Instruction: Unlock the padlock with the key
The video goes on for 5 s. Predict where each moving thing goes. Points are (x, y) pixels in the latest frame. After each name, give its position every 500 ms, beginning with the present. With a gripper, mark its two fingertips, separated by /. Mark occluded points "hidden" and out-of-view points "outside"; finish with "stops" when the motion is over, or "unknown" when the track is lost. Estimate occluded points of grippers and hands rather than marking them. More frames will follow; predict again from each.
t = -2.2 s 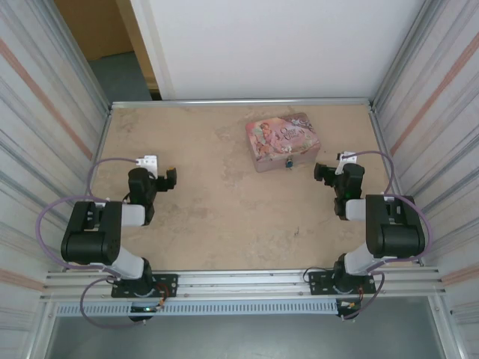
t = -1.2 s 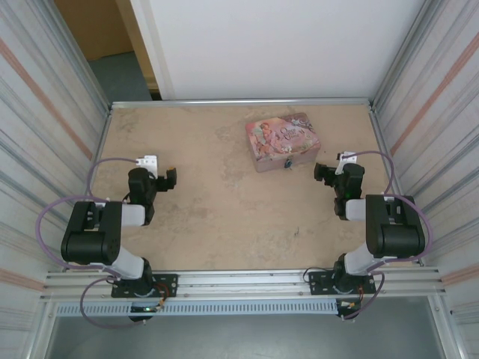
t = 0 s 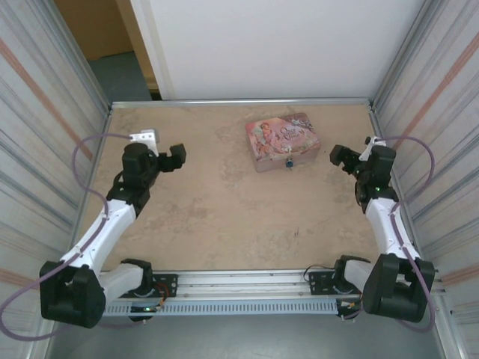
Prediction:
pink illustrated tin box: (283, 142) (283, 142) (283, 142) (283, 142) (277, 145) (268, 150) (260, 155) (253, 160) stops
small blue padlock: (289, 162) (289, 162) (289, 162) (289, 162) (279, 166) (266, 172) (256, 177) (246, 182) stops
robot's left gripper: (154, 149)/(180, 147) (216, 153)/(240, 155) (239, 156)/(259, 151) (252, 152)/(270, 145) (249, 151)/(267, 144) (228, 155)/(246, 148) (221, 157)/(240, 150) (210, 150)/(228, 142) (194, 164)/(214, 158) (189, 191)/(209, 186) (188, 195)/(208, 190)
robot's right gripper: (337, 149)/(361, 159) (323, 144)/(340, 155) (313, 131)/(328, 142) (303, 130)/(316, 139) (298, 136)/(312, 144) (276, 156)/(291, 161) (266, 169)/(283, 174) (275, 169)/(296, 175) (294, 187)/(316, 194) (293, 219)/(312, 224) (293, 228)/(305, 231)

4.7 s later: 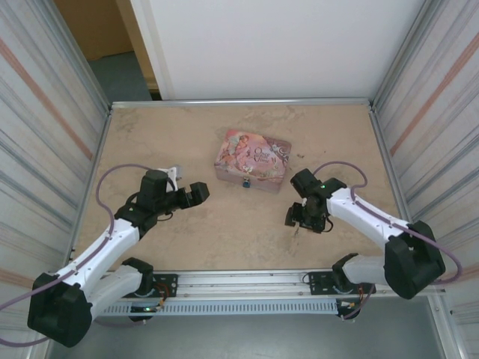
small metal key: (297, 232) hidden hidden hidden hidden hidden hidden hidden hidden (246, 208) (245, 205)
robot's left gripper: (188, 195)/(208, 190) (188, 195)/(208, 190) (187, 195)/(207, 191) (187, 195)/(207, 191) (185, 193)/(206, 189) (184, 192)/(205, 188) (191, 193)/(207, 183) (203, 186)/(213, 175) (210, 189)/(218, 181) (229, 201)/(235, 197) (241, 208)/(245, 205)
robot's right gripper: (291, 224)/(307, 228) (293, 229)/(304, 232) (294, 231)/(300, 232) (296, 233)/(298, 233) (297, 233)/(298, 233) (299, 233)/(299, 233) (286, 209)/(286, 209) (261, 194)/(261, 194) (250, 213)/(250, 213) (247, 218)/(247, 218) (243, 217)/(243, 217)

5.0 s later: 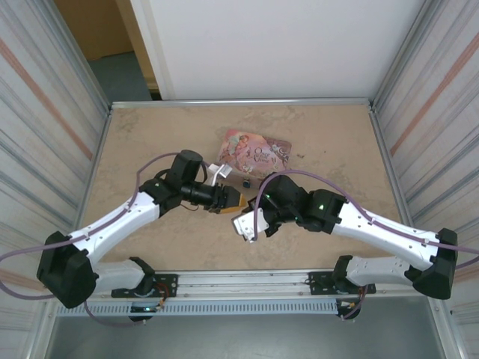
small metal key: (245, 205) (244, 203) (243, 203) (238, 184) (232, 166) (231, 162) (230, 162) (230, 162) (233, 163) (241, 166) (250, 169)
robot's left gripper: (241, 208)/(245, 205) (245, 208)/(246, 208) (242, 203)/(242, 203) (230, 178)/(230, 178) (229, 162)/(229, 162) (229, 160)/(229, 160) (230, 158)/(230, 158) (230, 158)/(230, 158) (225, 155)/(230, 161) (202, 164)/(214, 171) (204, 191)/(218, 193)
robot's right gripper: (243, 217)/(243, 217) (243, 213)/(243, 213) (245, 216)/(242, 207) (249, 185)/(257, 169) (251, 163)/(258, 157) (236, 169)/(239, 165) (230, 166)/(232, 163) (230, 165)/(231, 164) (236, 162)/(236, 162) (253, 170)/(253, 170) (260, 174)/(260, 174)

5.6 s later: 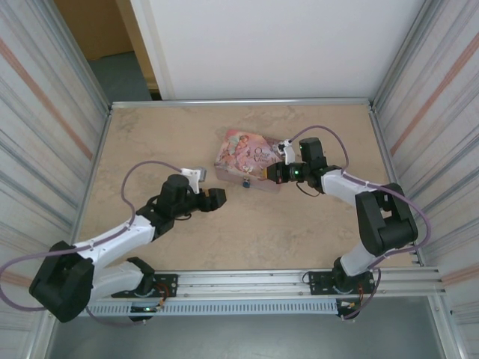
small blue padlock: (246, 182) (246, 182) (239, 182) (237, 181) (237, 181) hidden hidden hidden hidden hidden hidden
small metal key: (261, 173) (260, 174) (251, 175) (250, 175) (250, 175) (250, 175) (250, 175) (251, 175) (252, 175) (255, 191) (256, 203)
robot's left gripper: (213, 193)/(227, 194) (221, 192)/(233, 192) (226, 189)/(238, 189) (229, 186)/(239, 187) (231, 183)/(240, 185) (235, 183)/(243, 184) (237, 184)/(245, 184) (240, 183)/(245, 183) (241, 183)/(245, 183) (242, 187)/(246, 186) (245, 190)/(248, 189)
robot's right gripper: (264, 172)/(264, 172) (263, 173)/(263, 173) (256, 175)/(256, 175) (253, 175)/(253, 175) (253, 175)/(253, 175) (253, 175)/(253, 175) (253, 175)/(253, 175) (253, 175)/(253, 175) (254, 177)/(254, 177) (259, 192)/(259, 192) (259, 210)/(259, 210)

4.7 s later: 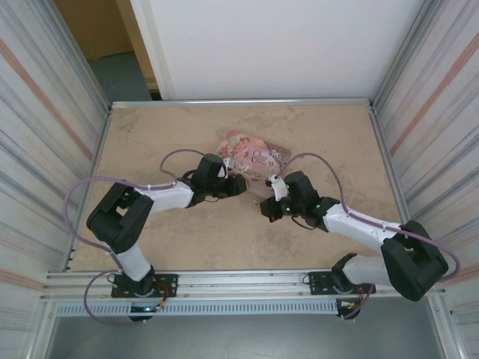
small metal key: (256, 201) (257, 204) (254, 199) (252, 197) (251, 195) (251, 194) (251, 192) (251, 191) stops
robot's right gripper: (259, 206)/(259, 206) (259, 209)/(259, 209) (255, 202)/(255, 202) (254, 200)/(254, 200) (253, 198)/(253, 198) (253, 197)/(253, 197) (252, 195)/(252, 195) (252, 194)/(252, 194) (252, 191)/(252, 191) stops

